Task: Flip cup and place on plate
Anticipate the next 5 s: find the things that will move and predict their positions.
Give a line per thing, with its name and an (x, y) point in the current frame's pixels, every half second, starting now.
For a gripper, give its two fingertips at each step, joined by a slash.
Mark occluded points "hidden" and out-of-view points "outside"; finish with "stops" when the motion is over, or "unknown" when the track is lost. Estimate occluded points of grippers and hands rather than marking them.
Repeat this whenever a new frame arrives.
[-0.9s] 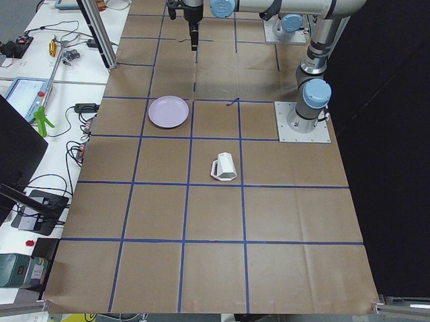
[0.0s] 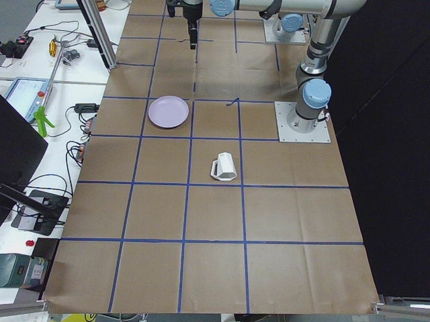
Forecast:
white faceted mug: (224, 167) (224, 167) (224, 167) (224, 167) (224, 167) (224, 167) (224, 167) (224, 167) (224, 166) (223, 156) (223, 143)
robot gripper: (193, 50)/(193, 46) (199, 80)/(199, 76) (204, 110)/(205, 106) (214, 143)/(214, 139) (228, 178)/(228, 175) (229, 179)/(229, 179) (225, 167)/(226, 173) (224, 163)/(225, 169) (226, 162)/(226, 167) (225, 151)/(225, 155) (225, 138)/(225, 142)

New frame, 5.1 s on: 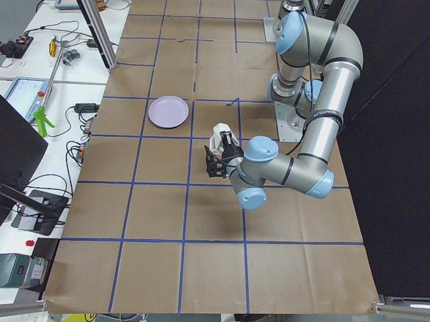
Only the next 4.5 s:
white faceted mug: (222, 139) (205, 114) (187, 89) (172, 69) (166, 78) (164, 90) (161, 102) (160, 107) stops
robot gripper: (224, 134)/(224, 138) (208, 108)/(208, 110) (191, 82)/(191, 81) (176, 61)/(176, 58) (170, 70)/(170, 67) (168, 83)/(167, 80) (165, 95)/(164, 92) (172, 89)/(172, 86) (186, 71)/(186, 68) (200, 54)/(200, 50)

